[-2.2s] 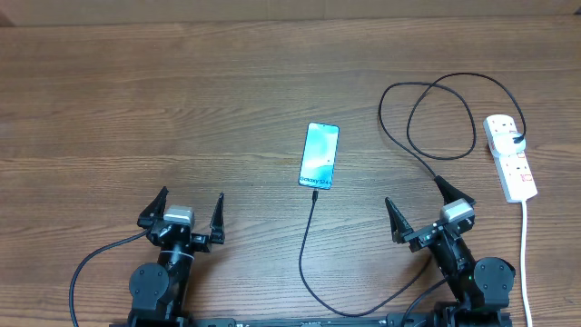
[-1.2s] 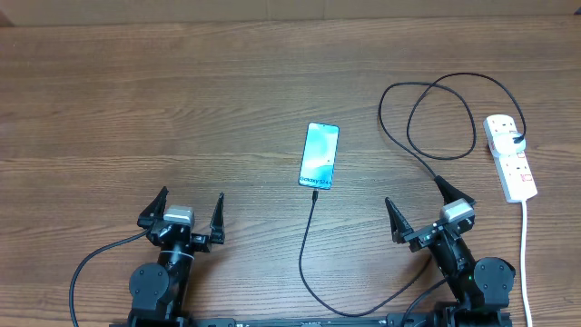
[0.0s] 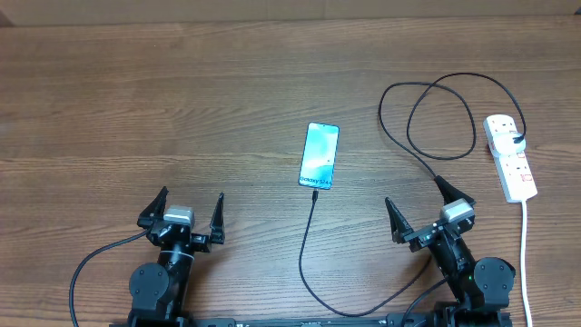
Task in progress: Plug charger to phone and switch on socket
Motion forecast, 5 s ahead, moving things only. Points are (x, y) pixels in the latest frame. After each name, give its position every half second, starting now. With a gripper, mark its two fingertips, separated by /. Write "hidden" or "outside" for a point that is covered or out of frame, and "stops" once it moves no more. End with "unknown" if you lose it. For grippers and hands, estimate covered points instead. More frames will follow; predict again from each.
robot's left gripper: (168, 190)/(217, 196) (168, 190)/(217, 196) (168, 190)/(217, 196) (157, 184)/(211, 194) (138, 156)/(200, 168) (182, 138)/(232, 139) (238, 150)/(238, 150) (289, 166)/(293, 166) (291, 143)/(334, 148) (296, 151)/(332, 157) (294, 154)/(320, 159)

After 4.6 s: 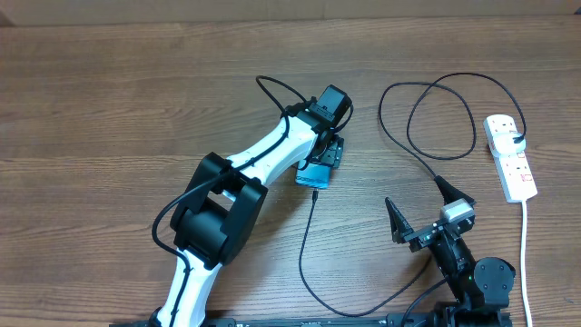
blue-screen smartphone: (316, 156) (308, 160) (280, 162) (258, 164) stops
robot's left gripper: (297, 151)/(327, 156) (290, 156)/(317, 160) (249, 169)/(281, 167) (232, 171)/(272, 167) (233, 169)/(273, 168) (233, 168)/(273, 168) (238, 168)/(273, 168) (237, 168)/(276, 171) stops

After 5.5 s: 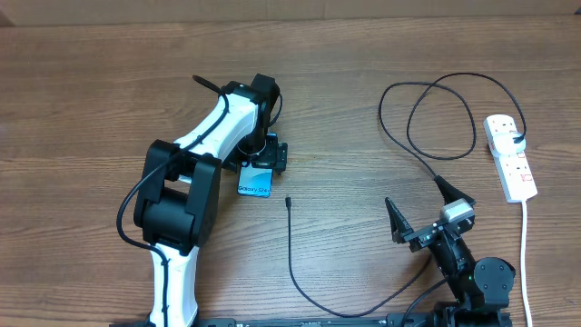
blue-screen smartphone: (258, 164) (258, 164) (258, 164) (259, 164) (259, 164) (260, 164) (260, 165) (261, 165) (266, 167) (277, 167) (299, 160)
robot's left gripper: (237, 170)/(277, 172) (240, 164)/(276, 168) (240, 164)/(277, 168) (240, 163)/(278, 167) (243, 163)/(276, 166) (240, 162)/(279, 167) (244, 162)/(275, 166) (246, 162)/(273, 166) (247, 164)/(272, 168) (261, 168)/(286, 169) (291, 156)/(311, 152)

